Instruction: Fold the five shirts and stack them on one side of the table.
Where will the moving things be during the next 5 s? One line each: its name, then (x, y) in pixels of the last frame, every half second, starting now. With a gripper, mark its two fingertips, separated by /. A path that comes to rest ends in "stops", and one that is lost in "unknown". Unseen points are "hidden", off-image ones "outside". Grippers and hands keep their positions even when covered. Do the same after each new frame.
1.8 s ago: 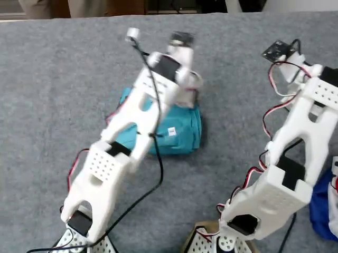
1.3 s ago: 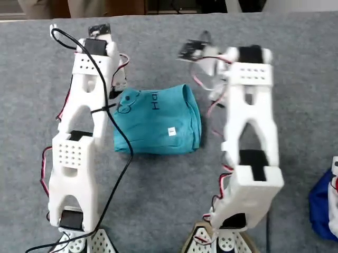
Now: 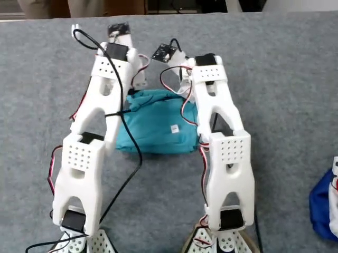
left gripper: (124, 103)/(132, 101) (124, 98)/(131, 96) (119, 99)/(126, 97) (115, 95)/(121, 93) (119, 101)/(126, 100) (123, 103)/(129, 103) (127, 106)/(133, 105) (124, 107)/(130, 106) (124, 106)/(131, 105) (125, 106)/(131, 105) (121, 102)/(128, 102)
right gripper: (193, 105)/(197, 101) (193, 105)/(197, 101) (194, 104)/(198, 99) (196, 101)/(200, 96) (199, 93)/(203, 89) (199, 114)/(203, 110) (199, 135)/(204, 131) (187, 129)/(192, 125) (196, 142)/(201, 138) (201, 144)/(206, 139) (202, 130)/(207, 126)

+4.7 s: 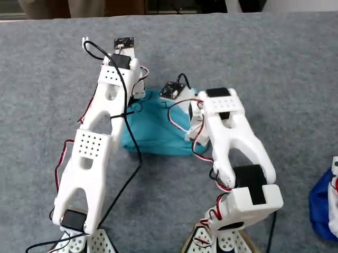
left gripper: (125, 106)/(131, 105) (119, 100)/(125, 100) (123, 121)/(130, 122) (127, 139)/(133, 140) (126, 141)/(133, 142) (118, 125)/(125, 126) (106, 122)/(114, 124) (90, 141)/(97, 142) (84, 150)/(92, 151) stops
right gripper: (201, 143)/(206, 139) (203, 122)/(207, 118) (200, 106)/(205, 102) (198, 105)/(203, 101) (198, 99)/(203, 95) (208, 98)/(213, 95) (214, 116)/(220, 113) (210, 143)/(218, 143) (195, 142)/(207, 146) (192, 144)/(205, 149) (188, 143)/(202, 149)

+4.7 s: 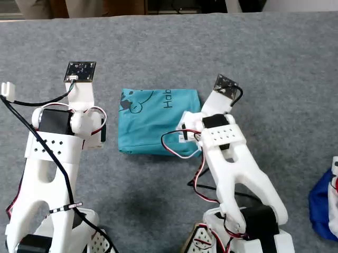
teal folded shirt: (161, 122) (161, 122) (160, 122) (165, 116) (168, 112) (169, 111) (170, 110) stops
right gripper: (190, 145)/(204, 151) (185, 141)/(201, 148) (188, 140)/(197, 145) (201, 125)/(207, 128) (204, 116)/(213, 119) (202, 113)/(215, 118) (200, 111)/(217, 117) (193, 110)/(211, 121) (185, 110)/(202, 125) (186, 107)/(202, 125) (188, 108)/(203, 124)

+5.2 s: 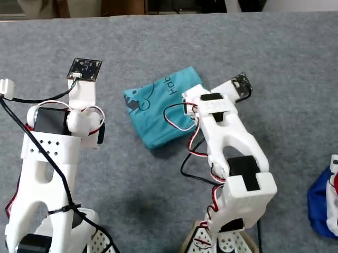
teal folded shirt: (170, 108) (169, 107) (168, 106) (168, 105) (168, 105) (167, 104) (174, 101) (206, 97) hidden hidden hidden
left gripper: (82, 149)/(90, 150) (82, 149)/(90, 151) (82, 150)/(90, 151) (82, 150)/(90, 152) (87, 152)/(95, 154) stops
right gripper: (189, 108)/(203, 124) (190, 109)/(202, 123) (192, 111)/(201, 122) (193, 112)/(200, 121) (195, 114)/(201, 120) (197, 113)/(201, 119) (205, 110)/(209, 116) (233, 103)/(237, 109) outside outside outside

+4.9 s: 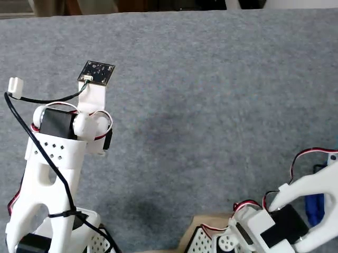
left gripper: (87, 152)/(95, 154) (87, 152)/(95, 154) (87, 152)/(95, 154) (87, 152)/(95, 154) (87, 152)/(95, 154) (82, 156)/(90, 158) (68, 165)/(76, 165) (54, 174)/(62, 173) (54, 180)/(62, 179) (63, 184)/(70, 182) (72, 188)/(78, 186)
right gripper: outside outside outside outside outside outside outside (247, 157)/(257, 157) (243, 166)/(253, 165) (237, 180)/(246, 179) (231, 194)/(239, 193)

